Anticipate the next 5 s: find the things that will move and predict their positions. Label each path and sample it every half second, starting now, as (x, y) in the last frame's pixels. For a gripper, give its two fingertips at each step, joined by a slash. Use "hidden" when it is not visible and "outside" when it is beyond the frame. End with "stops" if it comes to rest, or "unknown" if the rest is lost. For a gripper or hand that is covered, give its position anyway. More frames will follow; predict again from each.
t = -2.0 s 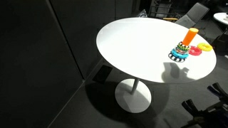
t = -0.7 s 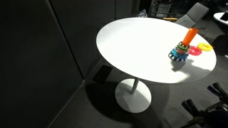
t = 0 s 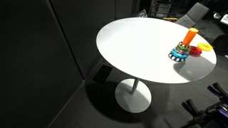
gripper: outside/(216, 25) outside/(216, 27) outside/(212, 27) outside/(212, 27) outside/(210, 34) outside/(212, 36) outside/(211, 38) (221, 43)/(205, 41) (219, 45)/(203, 44) (218, 47)/(203, 46) (216, 48)/(202, 46)

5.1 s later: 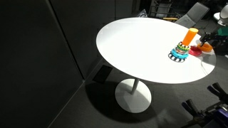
gripper: (216, 48)/(201, 46) (216, 48)/(201, 47) (214, 49)/(200, 47) (212, 51)/(200, 49) (207, 50)/(205, 50) (206, 49)/(205, 49) (209, 44)/(205, 43) (220, 43)/(207, 41) (226, 45)/(210, 43) (225, 45)/(209, 43) (223, 44)/(208, 42)

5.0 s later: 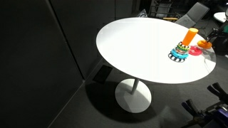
orange ring: (204, 44) (204, 44) (204, 44) (204, 44) (205, 45) (204, 47) (202, 48) (202, 48) (203, 49) (204, 48) (208, 40)
gripper: (223, 44)/(208, 42) (222, 44)/(207, 42) (221, 45)/(206, 43) (220, 46)/(205, 44) (219, 47)/(204, 46) (217, 49)/(202, 47) (216, 50)/(201, 48) (216, 50)/(202, 49) (213, 52)/(203, 50) (210, 50)/(206, 49) (213, 42)/(210, 41)

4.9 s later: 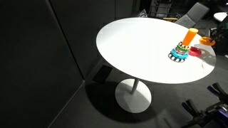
orange ring: (207, 41) (209, 30) (211, 23) (209, 20) (204, 21) (201, 23) (200, 24) (200, 24) (201, 25) stops
gripper: (212, 43)/(210, 43) (214, 33)/(211, 33) (217, 24)/(214, 24) (215, 20)/(212, 21) (209, 22)/(206, 22) (206, 24)/(203, 25) (205, 25)/(202, 25) (206, 25)/(203, 25) (207, 25)/(204, 26) stops

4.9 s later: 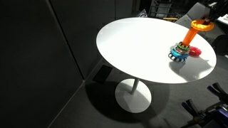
orange ring: (202, 25) (203, 25) (203, 25) (203, 25) (203, 26) (202, 26) (200, 27) (199, 27) (198, 28) stops
gripper: (208, 26)/(205, 26) (208, 26)/(205, 26) (208, 26)/(206, 26) (209, 26)/(206, 26) (209, 26)/(206, 26) (208, 26)/(205, 27) (206, 26)/(203, 27) (204, 27)/(201, 28) (203, 28)/(200, 29) stops

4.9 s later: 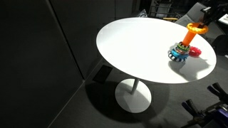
orange ring: (197, 28) (194, 31) stops
gripper: (203, 29)/(200, 29) (209, 27)/(196, 28) (211, 26)/(196, 27) (211, 25)/(196, 26) (211, 24)/(196, 25) (211, 23)/(195, 24) (212, 22)/(195, 22) (211, 23)/(194, 22) (209, 23)/(192, 21) (206, 23)/(189, 21) (201, 24)/(185, 22)

